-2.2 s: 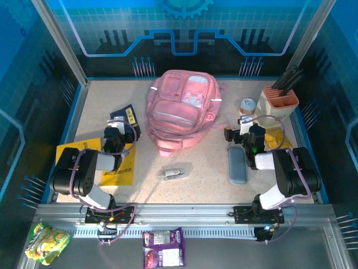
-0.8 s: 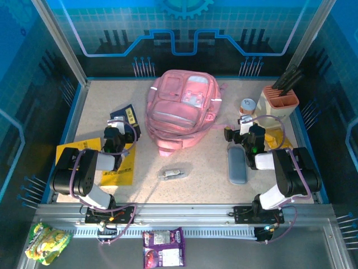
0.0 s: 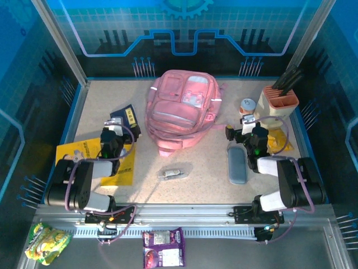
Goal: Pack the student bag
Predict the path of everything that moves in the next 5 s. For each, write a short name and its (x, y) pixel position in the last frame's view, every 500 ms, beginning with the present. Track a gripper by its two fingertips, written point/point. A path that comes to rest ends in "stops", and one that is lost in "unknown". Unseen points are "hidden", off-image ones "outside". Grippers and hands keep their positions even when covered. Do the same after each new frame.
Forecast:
robot's left gripper: (115, 125)/(134, 125) (109, 119)/(127, 116) (107, 131)/(122, 121) (130, 144)/(143, 134) (157, 152)/(171, 142) (170, 149)/(184, 139) (170, 147)/(184, 136) (155, 141)/(167, 128) (141, 136)/(154, 125) (162, 149)/(177, 139) (173, 147)/(187, 139)
robot's right gripper: (230, 125)/(248, 122) (239, 111)/(256, 115) (242, 121)/(256, 129) (241, 123)/(258, 130) (217, 132)/(235, 135) (206, 126)/(223, 129) (199, 127)/(210, 129) (187, 136)/(194, 137) (188, 123)/(205, 125) (205, 121)/(217, 126) (204, 121)/(213, 125)

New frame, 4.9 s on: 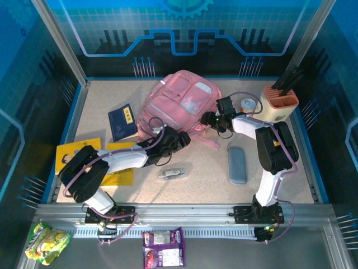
pink backpack: (178, 109) (178, 107) (181, 105) (183, 103) stops
robot's left gripper: (173, 146)/(187, 138) (176, 144)/(185, 139) (168, 129)/(176, 125) (163, 121)/(174, 119) (189, 138)/(199, 141) (189, 129)/(200, 132) (193, 126)/(203, 129) (195, 123)/(200, 124) (196, 122)/(196, 122) (182, 128)/(183, 128) (184, 130)/(185, 130)
robot's right gripper: (204, 121)/(214, 126) (207, 120)/(207, 120) (205, 114)/(205, 114) (202, 116)/(202, 117) (203, 117)/(203, 117) (202, 115)/(203, 116) (203, 113)/(204, 114) (203, 112)/(203, 113) (202, 112)/(203, 112) (205, 111)/(205, 112) (205, 111)/(206, 111)

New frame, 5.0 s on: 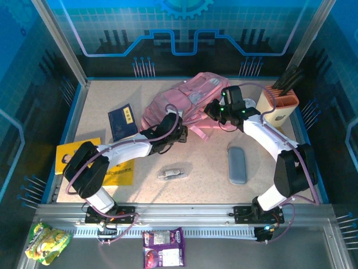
pink backpack: (185, 104) (186, 103) (187, 103) (183, 106) (178, 110) (178, 110) (178, 108) (177, 110) (175, 113) stops
robot's left gripper: (184, 130)/(185, 130) (186, 127)/(186, 127) (175, 129)/(176, 129) (179, 141)/(179, 141) (185, 142)/(185, 142) (185, 141)/(185, 141) (184, 139)/(184, 139) (165, 139)/(166, 139) (168, 145)/(168, 145) (171, 147)/(171, 147) (173, 147)/(173, 147)
robot's right gripper: (205, 111)/(205, 111) (205, 109)/(206, 109) (209, 110)/(209, 110) (209, 106)/(210, 107) (207, 114)/(215, 120) (195, 128)/(203, 135) (196, 123)/(196, 123) (200, 109)/(201, 109) (202, 110)/(206, 114) (198, 124)/(209, 131) (192, 135)/(198, 140)

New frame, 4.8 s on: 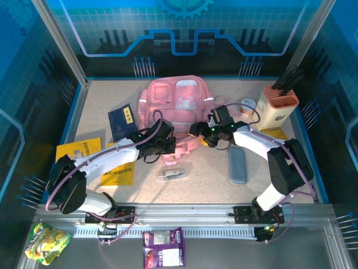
robot's left gripper: (172, 146)/(172, 146) (175, 147)/(175, 147) (169, 146)/(170, 146) (172, 144)/(172, 144) (176, 147)/(176, 147) (178, 147)/(178, 147) (173, 144)/(173, 144) (169, 145)/(169, 145) (160, 142)/(160, 142) (149, 134)/(150, 134) (149, 131)/(150, 131)
robot's right gripper: (190, 134)/(201, 141) (196, 135)/(197, 136) (204, 124)/(205, 124) (199, 127)/(210, 133) (190, 137)/(203, 144) (197, 140)/(199, 141) (204, 134)/(204, 135) (208, 129)/(208, 129) (209, 128)/(209, 129) (209, 132)/(209, 132) (204, 134)/(207, 136)

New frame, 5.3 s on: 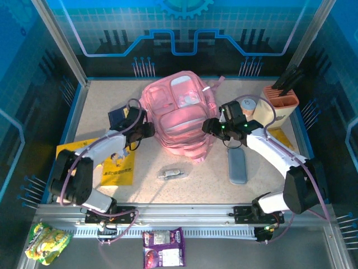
yellow picture book: (119, 164) (119, 164) (119, 164) (125, 162) (129, 161) (131, 160) stops
robot's left gripper: (144, 130)/(151, 129) (120, 149)/(133, 142) (104, 168)/(118, 153) (109, 171)/(123, 157) (114, 173)/(128, 159) (117, 172)/(128, 161) (121, 172)/(130, 162) stops
robot's right gripper: (204, 128)/(212, 132) (177, 146)/(189, 145) (164, 155)/(179, 152) (164, 154)/(179, 150) (161, 152)/(174, 149) (144, 162)/(155, 159) (142, 163)/(153, 160) (138, 165)/(150, 162) (138, 163)/(147, 160) (138, 161)/(144, 160) (140, 162)/(143, 161)

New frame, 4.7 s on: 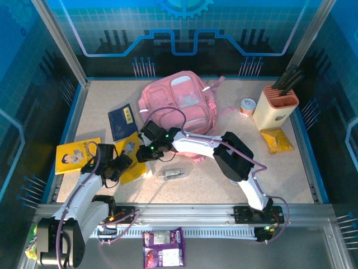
yellow picture book: (131, 157) (131, 157) (134, 149) (149, 125) (149, 122) (149, 121) (150, 121) (157, 118) (167, 109) (166, 111) (168, 113)
robot's left gripper: (121, 172)/(130, 163) (121, 172)/(130, 163) (114, 162)/(125, 150) (124, 148)/(132, 135) (136, 139)/(139, 128) (139, 130)/(140, 127) (141, 130)/(141, 128) (147, 126)/(147, 125) (157, 117)/(157, 116) (154, 121)/(155, 119) (152, 128)/(155, 126)
robot's right gripper: (139, 161)/(143, 160) (141, 162)/(142, 162) (137, 152)/(137, 152) (154, 128)/(154, 128) (156, 125)/(157, 125) (160, 122)/(160, 122) (165, 127)/(174, 127) (176, 132)/(187, 134) (170, 120)/(176, 127) (173, 123)/(174, 125) (182, 125)/(183, 125)

